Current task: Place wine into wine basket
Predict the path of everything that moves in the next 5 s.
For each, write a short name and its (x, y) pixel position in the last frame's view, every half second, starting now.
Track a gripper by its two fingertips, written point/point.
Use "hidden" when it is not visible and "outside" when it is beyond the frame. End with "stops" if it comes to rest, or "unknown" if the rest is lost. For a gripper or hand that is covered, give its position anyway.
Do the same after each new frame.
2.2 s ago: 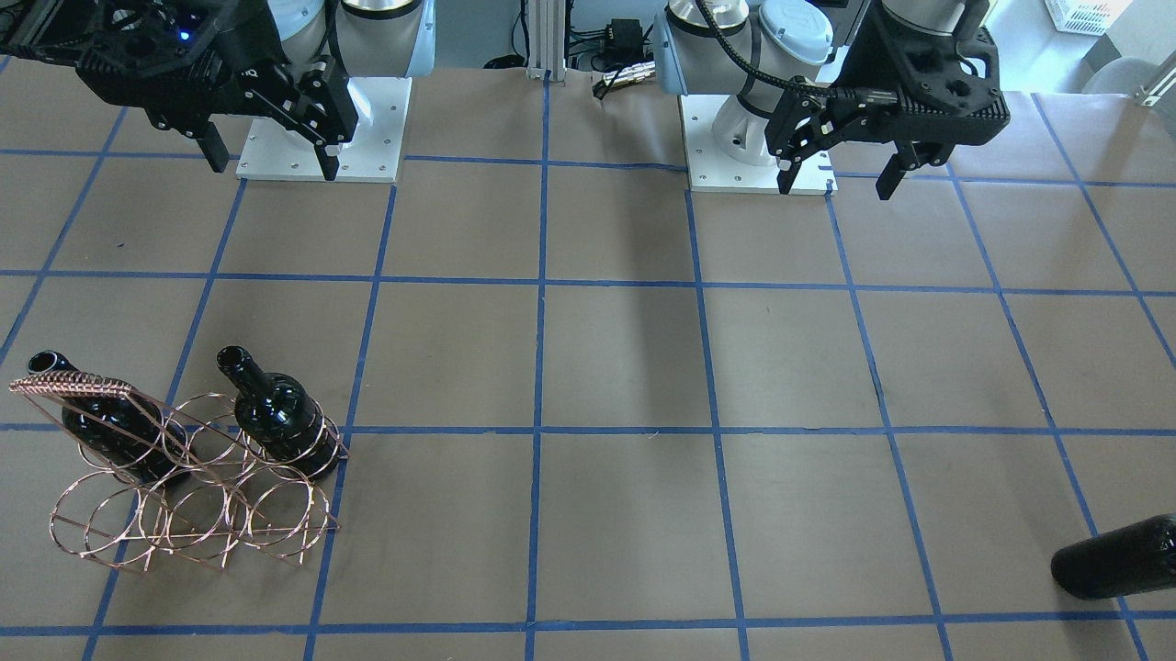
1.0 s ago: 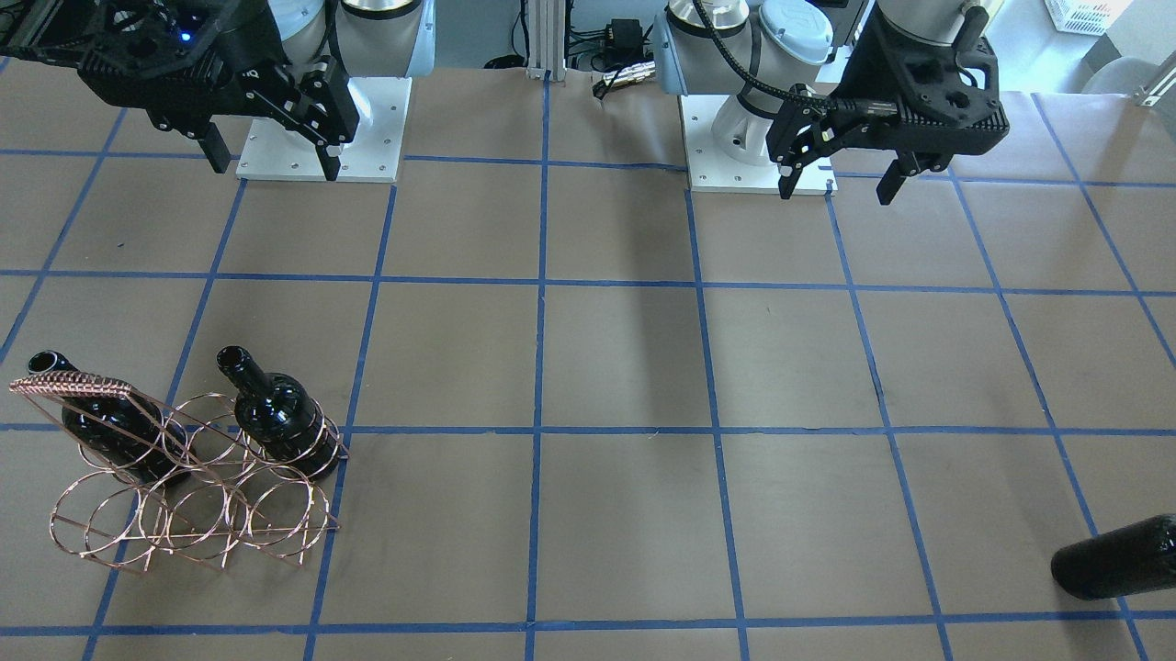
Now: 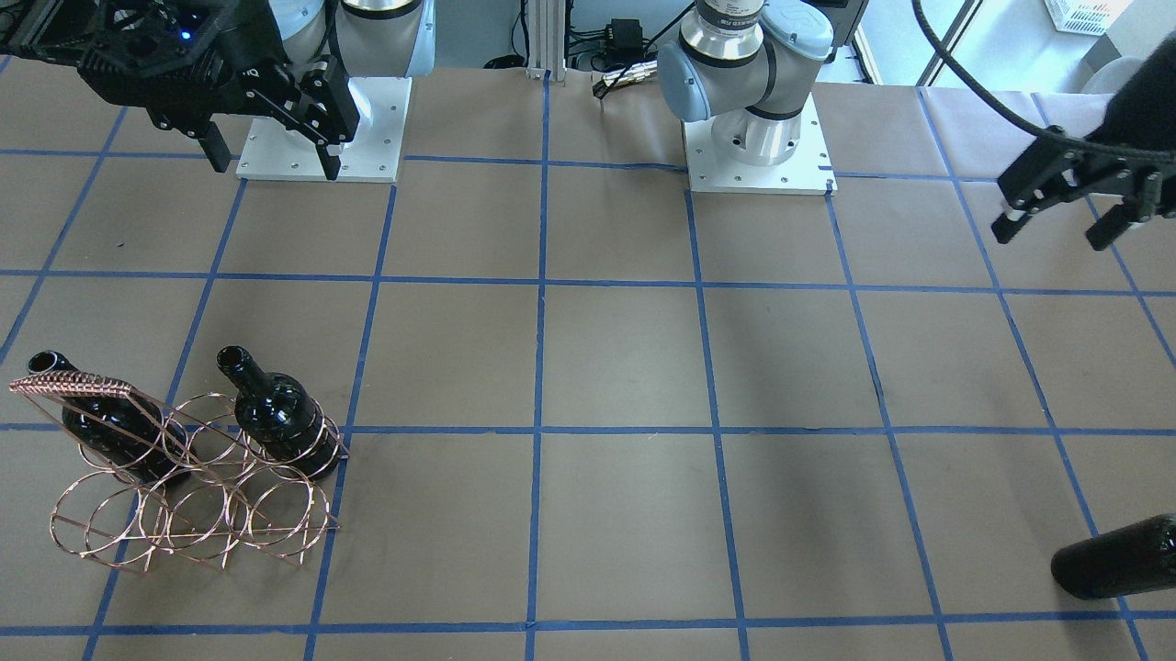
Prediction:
dark wine bottle: (1136, 555) (1136, 555) (1136, 555) (1136, 555) (1136, 555) (1136, 555) (1136, 555) (1135, 554) (1134, 554) (1132, 553) (1057, 523)
robot's left gripper: (1086, 244)/(998, 238) outside/(1142, 309) outside outside outside outside outside outside outside outside (1164, 510)/(1132, 506)

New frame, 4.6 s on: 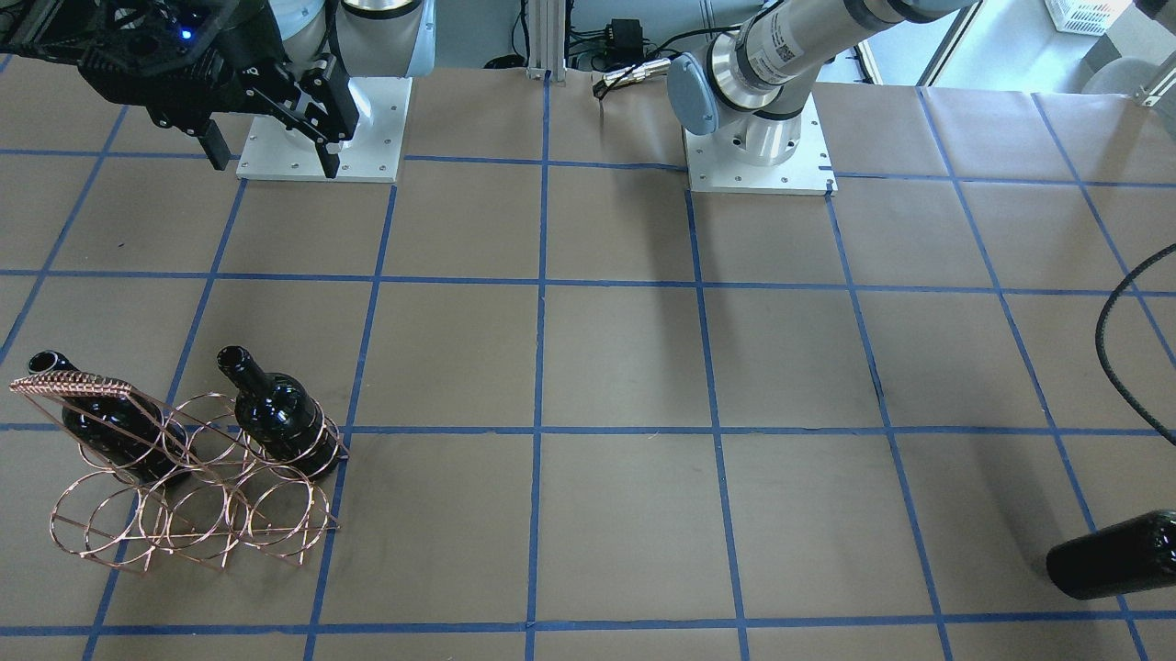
dark wine bottle: (1132, 553) (1029, 512) (883, 463) (751, 411) (727, 392) (715, 377) (707, 367) stops
robot's left gripper: outside (1126, 494)/(1094, 491) (955, 431)/(925, 431) (802, 379)/(774, 380) (767, 351)/(739, 351) (743, 342)/(716, 342) (739, 345)/(713, 344) (738, 347)/(710, 346) (760, 340)/(693, 338) (811, 302)/(725, 302) (973, 285)/(883, 288)
robot's right gripper: (331, 174)/(229, 165) (332, 174)/(230, 165) (332, 174)/(230, 165) (332, 174)/(230, 165) (332, 174)/(231, 165) (333, 175)/(231, 167) (333, 175)/(231, 166) (333, 175)/(231, 166) (332, 178)/(230, 169) (326, 206)/(222, 198) (346, 265)/(245, 254)

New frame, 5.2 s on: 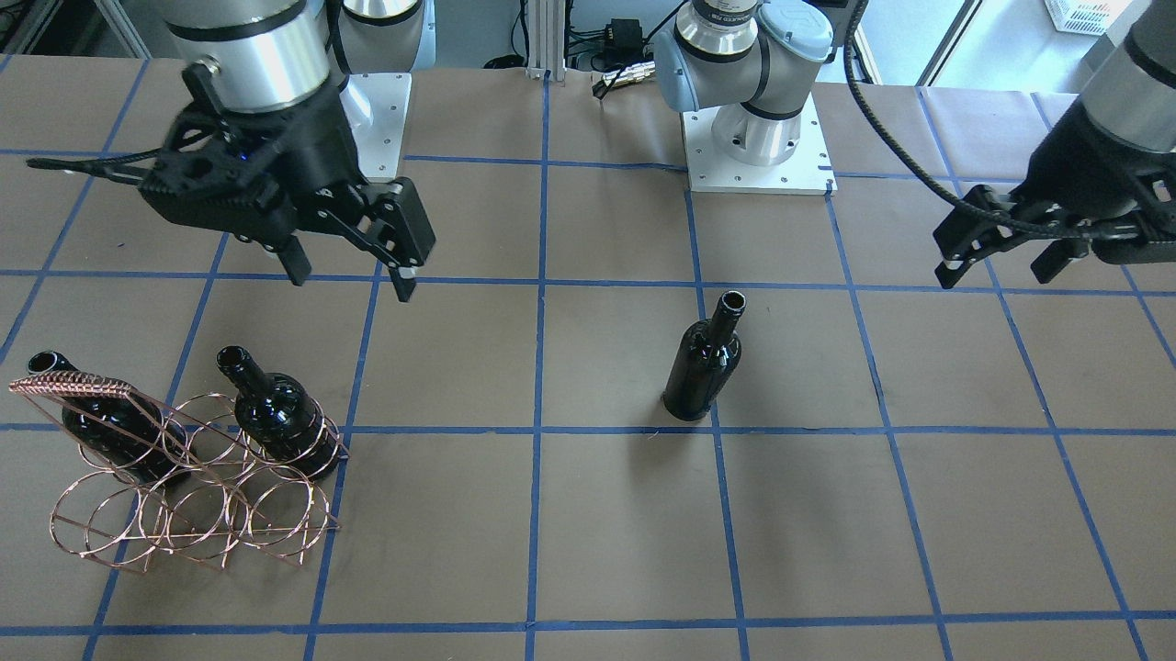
dark wine bottle: (704, 364) (704, 364) (704, 364) (704, 364) (704, 363) (711, 362) (717, 360) (728, 361) stops
robot's left gripper: (1031, 276)/(942, 282) (1120, 248)/(1027, 251) (1135, 246)/(1045, 248) (1132, 248)/(1044, 249) (1131, 249)/(1043, 250) (1130, 249)/(1042, 250) (1130, 249)/(1041, 250) (1125, 251)/(1037, 251) (1123, 252)/(1036, 251) (1113, 252)/(1025, 251) (1095, 259)/(1008, 255)
robot's right gripper: (402, 294)/(305, 278) (632, 353)/(541, 326) (736, 335)/(656, 309) (761, 330)/(683, 309) (753, 336)/(695, 321) (748, 342)/(710, 334) (728, 337)/(712, 334) (719, 325)/(710, 323) (748, 318)/(700, 309) (792, 312)/(709, 293) (791, 328)/(717, 310)

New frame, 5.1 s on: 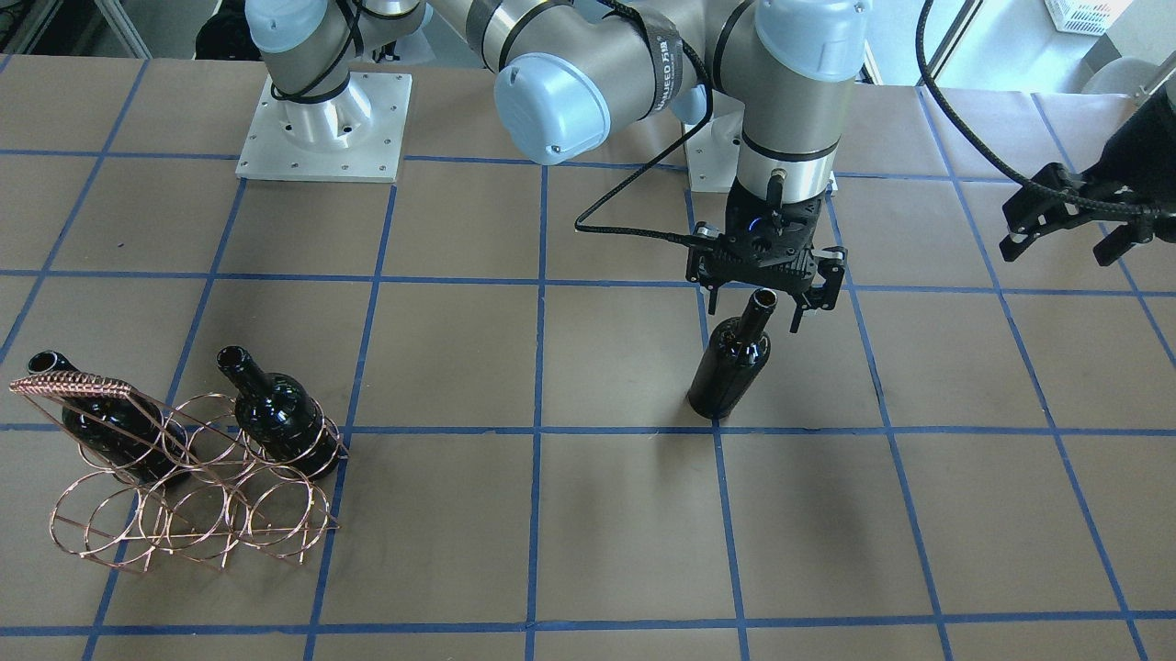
dark wine bottle: (731, 362) (731, 362) (733, 361) (740, 360) (708, 349) (635, 330) (497, 303) (360, 277) (236, 259) (196, 299) (176, 341)
robot's right gripper: (790, 329)/(716, 312) (785, 332)/(719, 316) (773, 331)/(729, 322) (764, 328)/(736, 322) (759, 312)/(731, 306) (651, 294)/(621, 288) (472, 229)/(440, 225) (330, 188)/(296, 185) (219, 196)/(183, 197) (166, 243)/(128, 247) (137, 292)/(97, 297)

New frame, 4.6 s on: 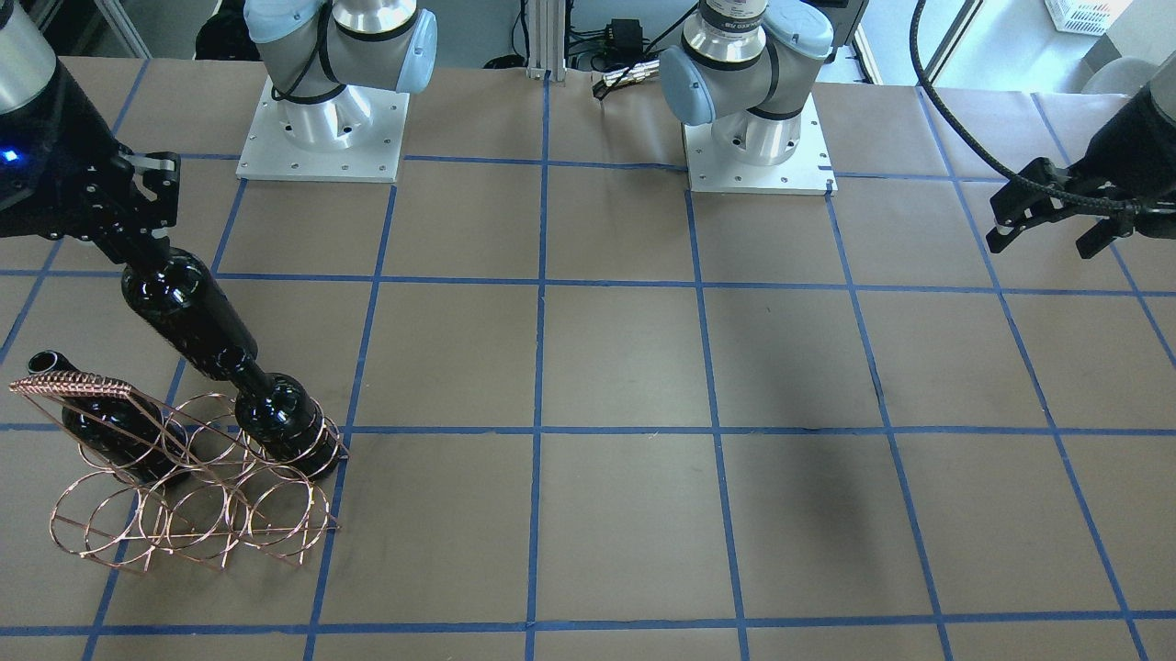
dark wine bottle: (186, 310) (173, 353) (166, 385) (175, 397) (184, 408) (191, 417) stops
robot's left gripper: (1077, 252)/(993, 247) (1075, 237)/(990, 236) (1003, 223)/(914, 225) (951, 204)/(862, 210) (887, 211)/(798, 211) (874, 215)/(784, 209) (876, 209)/(785, 203) (875, 202)/(784, 197) (877, 201)/(786, 196) (870, 206)/(780, 200) (869, 206)/(779, 200)
robot's right gripper: (155, 260)/(116, 265) (132, 303)/(91, 308) (129, 329)/(90, 335) (136, 338)/(97, 345) (159, 374)/(123, 382) (164, 378)/(128, 386) (165, 363)/(61, 384) (144, 248)/(18, 256) (251, 172)/(134, 164) (313, 170)/(204, 162) (313, 173)/(205, 165)

